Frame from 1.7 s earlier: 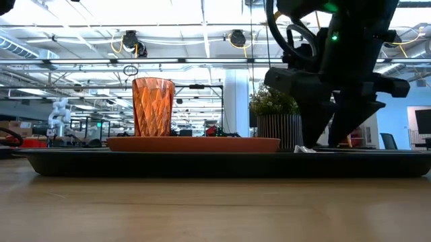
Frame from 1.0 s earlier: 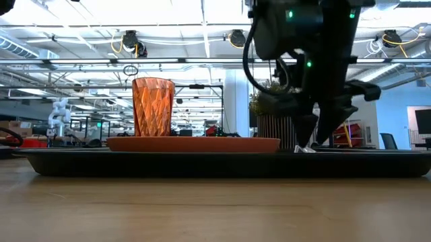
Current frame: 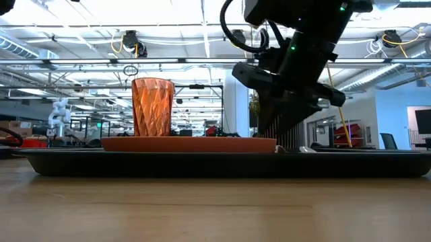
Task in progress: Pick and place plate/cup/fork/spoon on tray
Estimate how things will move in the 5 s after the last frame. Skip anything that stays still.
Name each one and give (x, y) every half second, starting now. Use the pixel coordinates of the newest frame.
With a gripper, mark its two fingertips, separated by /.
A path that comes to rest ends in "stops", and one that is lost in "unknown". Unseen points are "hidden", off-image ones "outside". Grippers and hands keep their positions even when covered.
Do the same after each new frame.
black tray: (226, 163) (226, 163) (226, 163) (226, 163) (226, 163) (225, 162) (221, 162) (217, 161) stops
orange plate: (189, 145) (182, 145) (176, 145) (169, 145) (167, 145) (162, 145) stops
metal fork: (281, 153) (274, 153) (267, 153) (260, 153) (259, 153) (255, 153) (251, 153) (247, 153) stops
metal spoon with brown handle: (310, 153) (310, 153) (310, 153) (310, 153) (310, 153) (310, 153) hidden (292, 152) stops
robot's left gripper: outside outside outside outside outside outside outside outside (130, 6)/(130, 6) (148, 9)/(148, 8) (206, 13)/(205, 11)
robot's right gripper: (265, 130)/(280, 132) (289, 144)/(305, 144) (263, 131)/(278, 134) (274, 142)/(291, 147) (267, 140)/(283, 147) (265, 143)/(280, 150) (259, 155)/(273, 161) (245, 113)/(258, 122) (246, 78)/(254, 78) (241, 71)/(247, 66) (255, 46)/(260, 42)

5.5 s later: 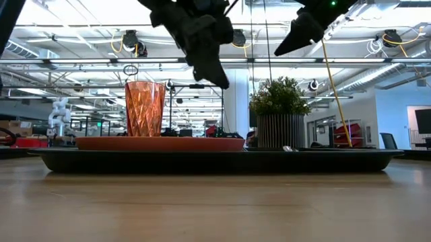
orange plate: (160, 145) (160, 145) (160, 145) (158, 145) (155, 145) (152, 145) stops
robot's left gripper: (227, 88)/(228, 86) (229, 105)/(228, 102) (228, 123)/(229, 122) (236, 143)/(239, 139) (234, 142)/(240, 134) (230, 151)/(233, 150) (242, 145)/(246, 143) (238, 140)/(241, 138) (223, 107)/(219, 110) (188, 142)/(182, 142) (222, 147)/(218, 149)

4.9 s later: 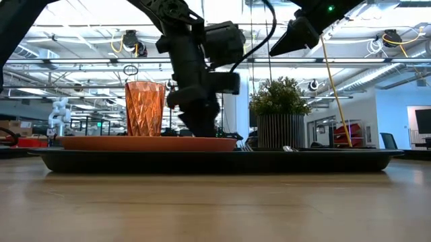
orange plate: (149, 145) (158, 145) (167, 145) (177, 145) (186, 145) (196, 145) (207, 145) (209, 145) (209, 145) (209, 145) (215, 145)
metal fork: (247, 151) (249, 152) (250, 152) (258, 152) (267, 152) (276, 152) (285, 152) stops
robot's left gripper: (213, 150)/(209, 152) (252, 131)/(251, 133) (213, 108)/(211, 109) (172, 142)/(167, 144) (174, 152)/(170, 155) (197, 157)/(194, 161) (211, 154)/(207, 158) (218, 151)/(213, 155) (220, 150)/(216, 154) (183, 141)/(179, 144) (197, 157)/(192, 160)

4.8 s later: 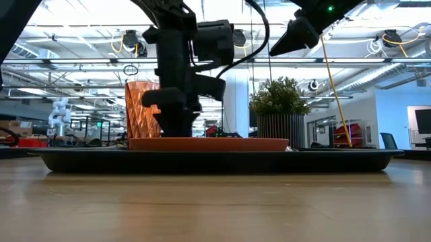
black tray: (215, 161) (215, 161) (215, 161) (215, 161) (215, 161) (206, 161) (193, 161) stops
orange plate: (209, 145) (224, 145) (236, 145) (235, 145) (234, 145) (210, 145) (182, 145) (178, 145) stops
orange faceted cup: (145, 118) (145, 118) (145, 118) (145, 118) (145, 118) (139, 118) (131, 117) stops
robot's left gripper: (186, 154)/(181, 157) (205, 166)/(200, 169) (216, 163)/(212, 167) (209, 143)/(206, 147) (202, 151)/(199, 155) (175, 168)/(170, 172) (152, 151)/(145, 154) (162, 151)/(156, 153) (174, 148)/(167, 151) (213, 79)/(211, 78) (239, 21)/(239, 15)
robot's right gripper: (271, 54)/(273, 51) (271, 54)/(273, 51) (271, 53)/(273, 51) (271, 54)/(273, 51) (272, 55)/(274, 52) (272, 55)/(274, 52) (272, 55)/(274, 52) (272, 55)/(274, 52) (271, 54)/(273, 51) (269, 45)/(273, 42) (288, 90)/(290, 89)

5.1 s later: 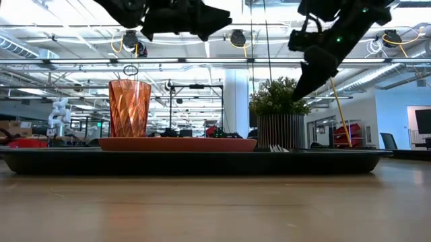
robot's left gripper: (234, 19)/(232, 14) (216, 37)/(213, 33) (207, 39)/(203, 35) (207, 44)/(203, 38) (207, 45)/(203, 40) (207, 46)/(203, 40) (207, 46)/(203, 40) (207, 45)/(203, 40) (207, 32)/(203, 27) (206, 33)/(202, 28) (205, 34)/(199, 27)
robot's right gripper: (292, 99)/(294, 100) (287, 143)/(288, 145) (269, 138)/(271, 140) (271, 157)/(272, 157) (265, 147)/(265, 147) (283, 155)/(283, 155) (285, 140)/(286, 140) (301, 143)/(306, 146) (290, 131)/(296, 135) (280, 126)/(288, 129) (176, 25)/(182, 41)

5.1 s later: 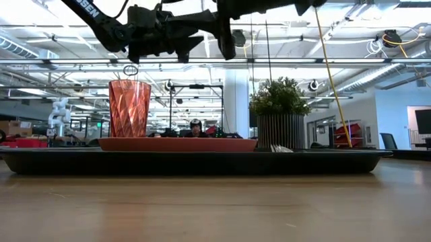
metal spoon with brown handle: (293, 153) (293, 153) (293, 153) (293, 153) (296, 153) (297, 153) (301, 153) (304, 153) (306, 153) (314, 147) (320, 138)
robot's left gripper: (204, 36)/(199, 29) (203, 43)/(197, 36) (200, 40)/(195, 33) (200, 44)/(195, 36) (200, 45)/(194, 38) (200, 45)/(194, 38) (200, 46)/(194, 39) (200, 47)/(194, 39) (200, 46)/(194, 39) (197, 48)/(192, 41) (196, 53)/(191, 46)
robot's right gripper: (167, 3)/(171, 19) (237, 70)/(246, 74) (294, 133)/(302, 130) (302, 154)/(309, 150) (303, 159)/(308, 157) (303, 153)/(307, 151) (304, 155)/(308, 153) (308, 161)/(312, 159) (311, 160)/(311, 160) (311, 143)/(311, 143) (307, 139)/(307, 139)

